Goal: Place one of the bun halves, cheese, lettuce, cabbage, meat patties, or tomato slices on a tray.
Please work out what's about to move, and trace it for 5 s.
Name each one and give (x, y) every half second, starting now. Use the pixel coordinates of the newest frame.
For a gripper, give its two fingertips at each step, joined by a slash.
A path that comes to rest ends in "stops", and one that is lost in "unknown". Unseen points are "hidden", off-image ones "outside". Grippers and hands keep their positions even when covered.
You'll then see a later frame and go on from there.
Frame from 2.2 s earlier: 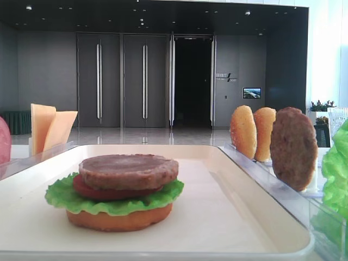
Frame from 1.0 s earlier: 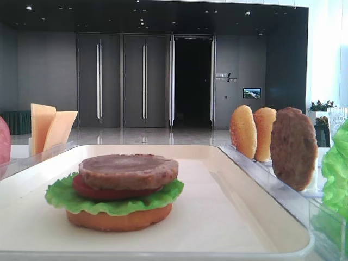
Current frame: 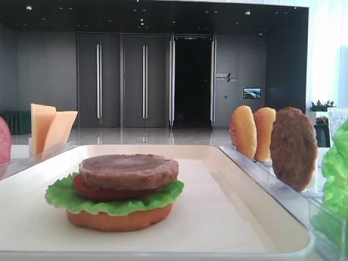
black robot gripper: outside outside outside outside outside outside outside (18, 67)/(54, 65) (29, 73)/(64, 70) (39, 88)/(76, 84) (42, 111)/(78, 107)

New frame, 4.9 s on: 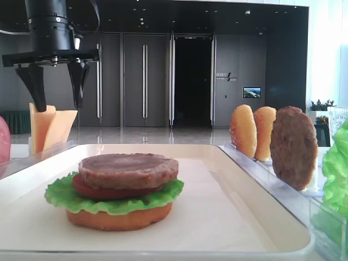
yellow cheese slice: (59, 133) (59, 133) (59, 133) (58, 133) (58, 133) (63, 127) (71, 117) (73, 86) (67, 42) hidden hidden
black robot gripper: (42, 111)/(78, 107) (41, 112)/(77, 109) (42, 114)/(76, 112) (43, 117)/(75, 115) (44, 119)/(75, 117) (55, 113)/(70, 112) (66, 102)/(73, 101) (67, 70)/(73, 69) (60, 24)/(65, 22) outside outside

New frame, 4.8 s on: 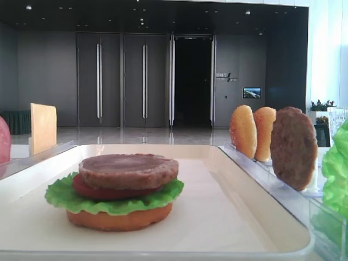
yellow cheese slice: hidden hidden hidden (82, 56) (87, 57) (95, 59) (85, 55) (106, 69) (112, 85) (117, 101) (123, 114)
black robot gripper: outside outside outside (67, 34)/(75, 28) (72, 36)/(80, 30) (81, 39)/(89, 33) (71, 35)/(78, 28) (88, 50)/(95, 42) (92, 66)/(98, 58) (95, 82)/(102, 74) (101, 95)/(107, 87)

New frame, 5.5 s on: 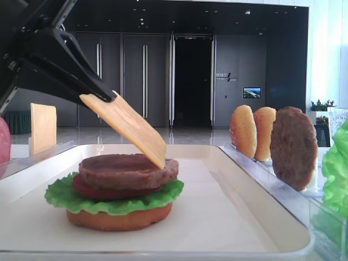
yellow cheese slice: (128, 127) (131, 134) (134, 139) (131, 139) (126, 147) (124, 154) (120, 160) (118, 161) stops
black robot gripper: (105, 107)/(112, 99) (108, 115)/(114, 107) (110, 122)/(116, 114) (106, 128)/(117, 113) (92, 143)/(120, 109) (78, 155)/(120, 108) (66, 165)/(114, 119) (56, 173)/(105, 129) (54, 166)/(103, 122) (64, 123)/(108, 87) (59, 59)/(98, 42)

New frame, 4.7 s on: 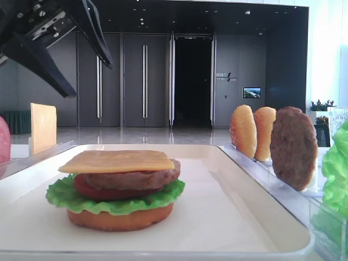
black robot gripper: (71, 95)/(111, 66) (44, 46)/(84, 33) (24, 28)/(64, 20) outside outside outside outside outside outside outside outside

